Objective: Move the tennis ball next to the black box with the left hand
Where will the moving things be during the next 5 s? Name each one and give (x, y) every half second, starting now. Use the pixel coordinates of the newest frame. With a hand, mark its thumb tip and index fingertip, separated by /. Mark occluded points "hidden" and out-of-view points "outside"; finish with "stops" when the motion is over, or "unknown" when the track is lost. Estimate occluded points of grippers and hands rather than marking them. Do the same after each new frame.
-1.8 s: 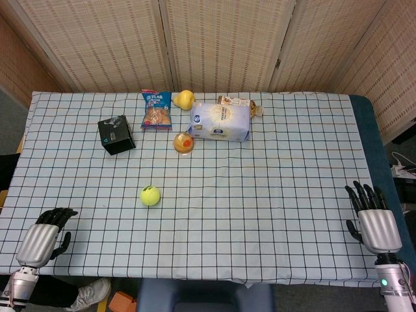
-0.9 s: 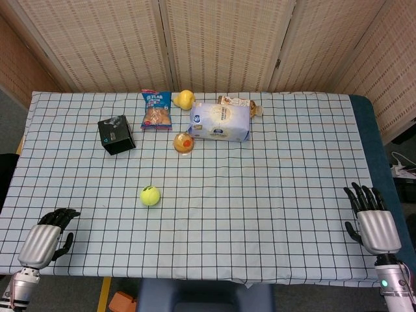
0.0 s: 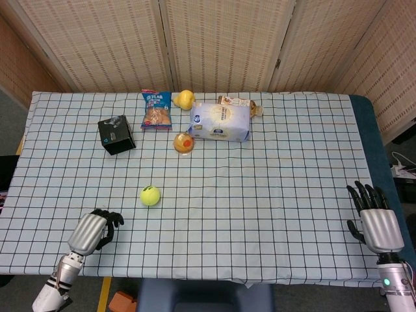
left robot hand: (110, 223)/(118, 226) (124, 223)/(130, 223) (137, 224)/(139, 224) (144, 227)/(147, 232) (152, 228)/(159, 237) (159, 227)/(168, 235) (165, 225)/(175, 233) (168, 221)/(177, 229) (168, 216)/(176, 225) (166, 211)/(172, 221) (163, 207)/(164, 219)

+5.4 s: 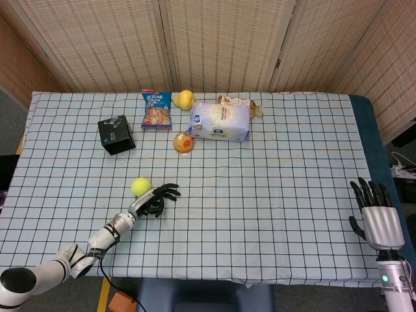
yellow tennis ball: (141, 187) (141, 185) (138, 179) (135, 175) (133, 173) (129, 171) (123, 165) (121, 160) (121, 155) (120, 149) (118, 143)
left robot hand: (161, 204)/(157, 216) (161, 199)/(165, 209) (159, 194)/(163, 204) (153, 191)/(156, 199) (147, 188)/(150, 195) (143, 185)/(147, 189) (138, 179)/(140, 188) (129, 177)/(131, 183) (127, 173)/(129, 175) (127, 170)/(131, 168) (127, 167)/(130, 164)

